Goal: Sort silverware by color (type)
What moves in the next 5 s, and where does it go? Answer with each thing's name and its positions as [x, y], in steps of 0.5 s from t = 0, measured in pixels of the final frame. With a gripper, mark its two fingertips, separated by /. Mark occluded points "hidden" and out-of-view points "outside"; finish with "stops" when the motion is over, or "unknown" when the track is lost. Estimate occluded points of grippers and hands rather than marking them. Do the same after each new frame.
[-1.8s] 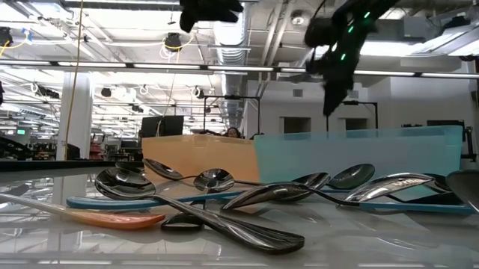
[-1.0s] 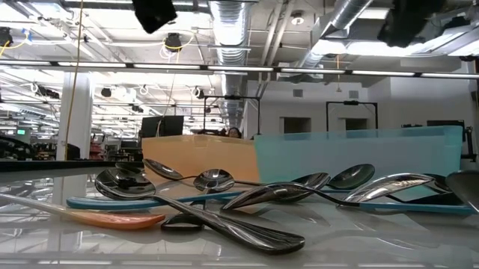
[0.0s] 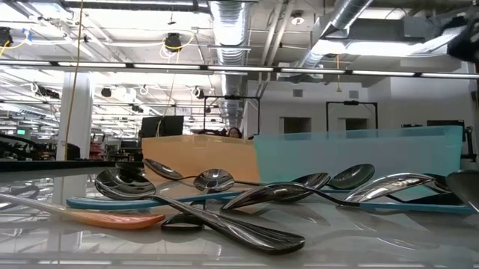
blue-handled spoon: [467, 190] [467, 190] [467, 190] [467, 190] [467, 190] [461, 192] [456, 193] [453, 191] [430, 95] [405, 52] [379, 100]
robot's right gripper: outside outside outside outside outside outside outside outside outside [406, 43]/[406, 44] [369, 112]/[369, 112]

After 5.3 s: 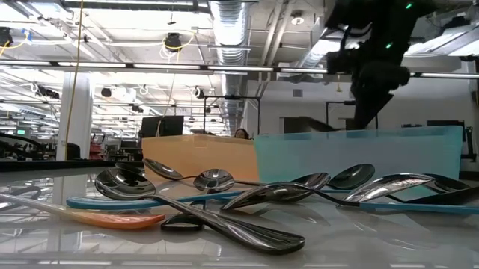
robot's left gripper: outside outside outside outside [147, 6]/outside [144, 60]/[140, 52] [59, 85]/[34, 75] outside outside outside outside
robot's right gripper: [354, 133]/[354, 133] [344, 164]/[344, 164] [341, 164]/[341, 164] [338, 164]/[338, 163] [323, 106]/[323, 107] [361, 43]/[359, 47] [392, 33]/[388, 39] [397, 56]/[392, 61] [363, 67]/[361, 71] [355, 88]/[354, 91] [353, 87]/[352, 90]

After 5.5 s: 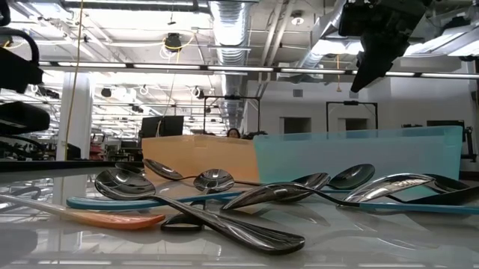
orange-handled spoon: hidden [12, 188] [16, 188] [16, 188] [18, 187] [38, 170] [113, 96] [193, 40] [207, 45] [220, 48] [227, 50]
robot's left gripper: outside [56, 124]/[56, 124] [18, 128]/[8, 123] outside outside outside [108, 99]/[108, 99] [204, 37]/[204, 37] [208, 44]/[208, 44] [222, 48]/[222, 48] [230, 50]/[230, 50]
robot's right gripper: [354, 86]/[353, 90] [342, 84]/[341, 87] [339, 84]/[338, 87] [336, 83]/[335, 85] [336, 83]/[335, 85] [327, 77]/[326, 79] [308, 45]/[307, 48] [271, 39]/[272, 42] [249, 62]/[249, 66] [235, 41]/[233, 51] [237, 40]/[236, 55]

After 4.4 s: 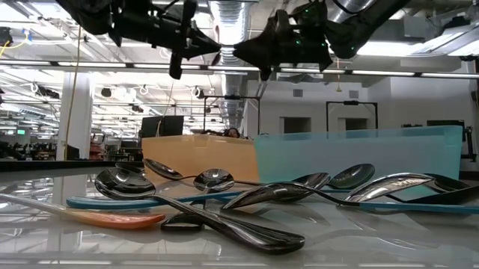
orange-handled spoon: [219, 47] [225, 49] [233, 51] [237, 50] [237, 49] [237, 52] [246, 68] [246, 81] [229, 92] [223, 108] [215, 108]
robot's left gripper: [220, 48]/[220, 48] [230, 48]/[230, 48] [236, 59]/[236, 59] [237, 53]/[237, 53] [238, 53]/[238, 53] [237, 57]/[237, 57] [234, 64]/[236, 60] [222, 22]/[223, 18] [219, 25]/[220, 20] [219, 24]/[220, 20] [214, 23]/[215, 19]
robot's right gripper: [235, 45]/[234, 52] [236, 40]/[235, 55] [233, 24]/[231, 40] [236, 38]/[235, 52] [233, 47]/[233, 48] [234, 51]/[234, 51] [246, 68]/[246, 68] [245, 69]/[245, 69] [225, 74]/[225, 74] [219, 98]/[219, 98] [212, 109]/[212, 108]

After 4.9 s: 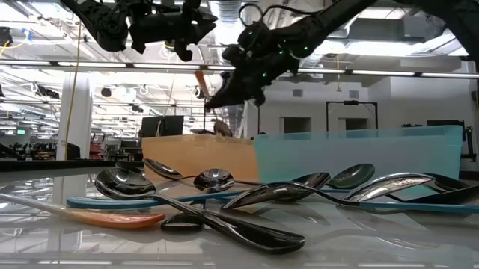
orange-handled spoon: [212, 105] [225, 120] [216, 142] hidden hidden hidden hidden hidden hidden hidden hidden
robot's right gripper: [209, 106]/[209, 106] [223, 120]/[222, 120] [217, 144]/[217, 144] [219, 157]/[219, 157] [217, 157]/[217, 156] [218, 158]/[215, 155] [215, 156]/[211, 151] [212, 154]/[209, 150] [213, 154]/[210, 151] [215, 156]/[209, 149] [214, 143]/[209, 136]

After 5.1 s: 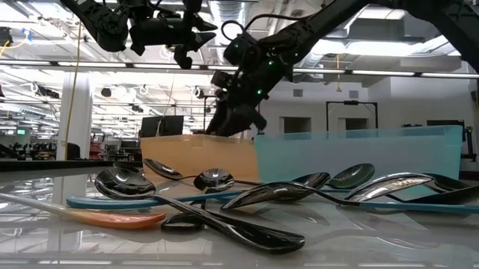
robot's left gripper: [216, 34]/[217, 29] [214, 40]/[216, 36] [214, 58]/[215, 54] [217, 52]/[218, 48] [217, 46]/[218, 41] [215, 19]/[214, 14] outside outside outside outside outside
robot's right gripper: [214, 138]/[209, 131] [225, 114]/[222, 109] [237, 90]/[236, 88] [248, 60]/[247, 61] [275, 28]/[273, 33] [296, 16]/[294, 22] outside/[316, 3] outside outside outside outside/[392, 0]

